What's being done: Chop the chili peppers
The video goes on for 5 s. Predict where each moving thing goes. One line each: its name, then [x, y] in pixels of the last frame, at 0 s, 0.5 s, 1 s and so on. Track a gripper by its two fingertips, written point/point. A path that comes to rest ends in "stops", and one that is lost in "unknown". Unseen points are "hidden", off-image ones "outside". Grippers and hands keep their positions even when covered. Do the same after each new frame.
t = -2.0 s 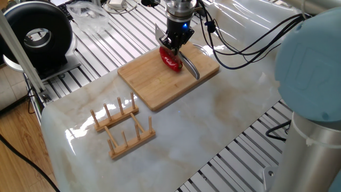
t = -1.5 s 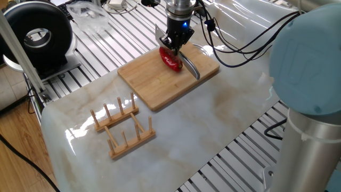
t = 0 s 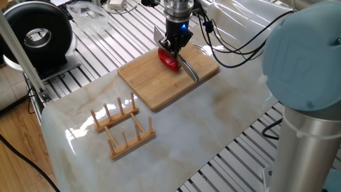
gripper: [176, 60]/[176, 60] [176, 60]/[176, 60] [176, 58]/[176, 58] [175, 57]/[175, 57] [174, 55]/[174, 55] [174, 53]/[174, 53] [173, 51]/[174, 51] [171, 52]/[171, 52] [170, 53]/[171, 53] [170, 55]/[171, 55] [170, 57]/[170, 57]

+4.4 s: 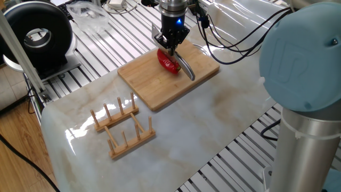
gripper: [171, 54]/[171, 54] [170, 57]/[170, 57] [171, 57]/[171, 57] [172, 57]/[172, 57] [172, 58]/[172, 58] [172, 59]/[173, 59] [173, 60]/[173, 60] [174, 61]/[174, 61] stops

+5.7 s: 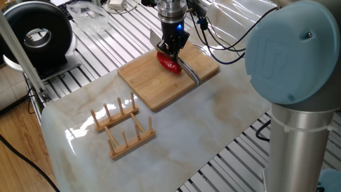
gripper: [178, 63]/[178, 63] [177, 62]/[177, 62] [176, 60]/[177, 60] [178, 61]/[178, 61] [178, 60]/[179, 60] [178, 59]/[178, 59] [177, 59]/[178, 59] [177, 58]/[177, 58] [175, 57]/[175, 57] [173, 56]/[173, 56] [172, 57]/[172, 57]

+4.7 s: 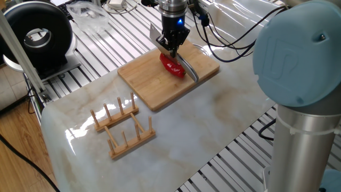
gripper: [172, 56]/[173, 56] [172, 58]/[172, 58] [173, 59]/[173, 59] [174, 60]/[174, 60] [174, 61]/[175, 61] [175, 62]/[175, 62] [176, 63]/[176, 63] [176, 63]/[177, 62] [174, 59]/[174, 59] [175, 62]/[175, 61] [177, 65]/[178, 65]

